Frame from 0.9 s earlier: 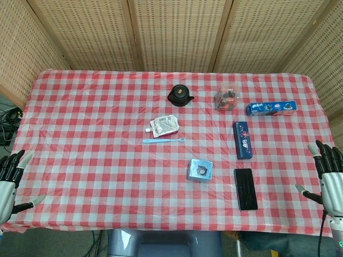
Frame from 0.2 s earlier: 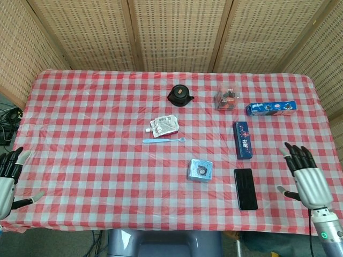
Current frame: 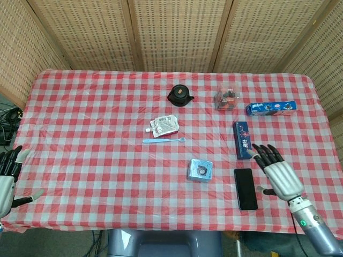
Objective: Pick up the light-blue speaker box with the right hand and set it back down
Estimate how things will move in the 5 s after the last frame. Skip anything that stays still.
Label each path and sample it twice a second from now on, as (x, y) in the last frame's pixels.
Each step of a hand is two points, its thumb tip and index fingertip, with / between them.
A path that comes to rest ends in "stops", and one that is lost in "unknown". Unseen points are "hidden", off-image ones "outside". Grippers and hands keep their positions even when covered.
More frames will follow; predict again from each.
light-blue speaker box: (200, 171) (200, 171) (200, 171) (193, 172) (189, 182) (193, 191) (194, 172) (196, 168) (196, 168) (192, 164) (187, 176)
right robot hand: (258, 188)/(248, 151) (217, 184)/(200, 155) (202, 185)/(185, 157) (195, 183)/(183, 158) (190, 188)/(180, 167) (192, 195)/(182, 177) (198, 185)/(183, 153) (201, 184)/(184, 150) (199, 180)/(186, 155) (196, 176)/(185, 152) (190, 183)/(182, 160)

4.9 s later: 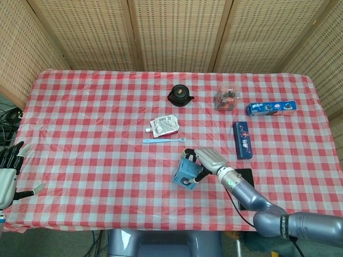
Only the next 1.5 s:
light-blue speaker box: (187, 173) (188, 184) (190, 178) (191, 172)
right robot hand: (190, 182)/(182, 158) (190, 190)/(182, 168) (193, 185)/(184, 155) (212, 172)/(200, 133)

